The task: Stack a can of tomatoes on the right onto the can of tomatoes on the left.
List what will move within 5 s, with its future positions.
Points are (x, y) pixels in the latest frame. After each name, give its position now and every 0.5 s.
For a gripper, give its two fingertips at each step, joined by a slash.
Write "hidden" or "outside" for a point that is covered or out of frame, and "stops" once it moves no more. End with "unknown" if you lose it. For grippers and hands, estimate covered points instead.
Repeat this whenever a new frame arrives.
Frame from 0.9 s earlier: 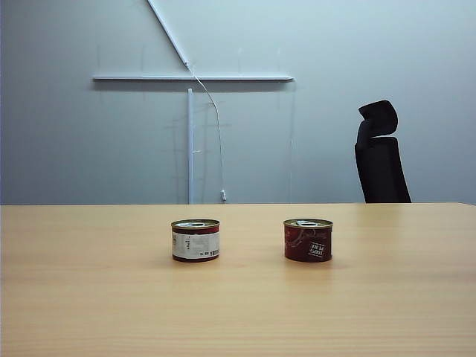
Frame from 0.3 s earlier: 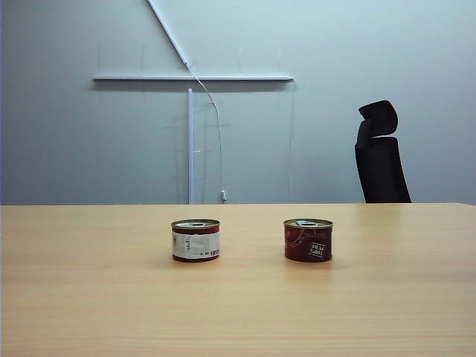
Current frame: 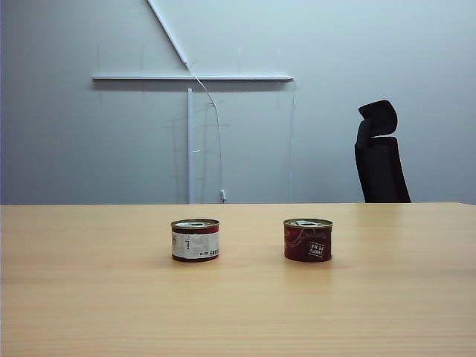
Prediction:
dark red tomato can: (308, 240) (308, 240) (308, 240) (309, 240) (310, 240) (233, 190) (199, 204) (191, 207) (195, 207) (198, 208) (199, 209)
robot's left gripper: outside (18, 115)/(18, 115) (40, 163)/(40, 163) (40, 193)/(40, 193) (40, 192)/(40, 192) (21, 191)/(21, 191) outside outside outside outside outside
robot's right gripper: outside outside (408, 103)/(453, 115) (317, 204)/(366, 203) (288, 242)/(328, 240) (201, 176)/(229, 180) (180, 205)/(208, 204) (173, 209)/(202, 207) (181, 212)/(213, 208) (183, 215)/(215, 211) (170, 167)/(223, 173)

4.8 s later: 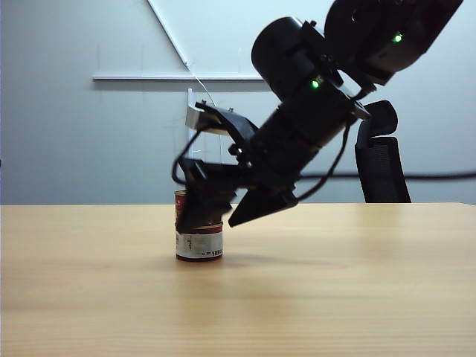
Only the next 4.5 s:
robot's right gripper: (177, 228)/(231, 222) outside outside outside outside outside outside outside outside outside

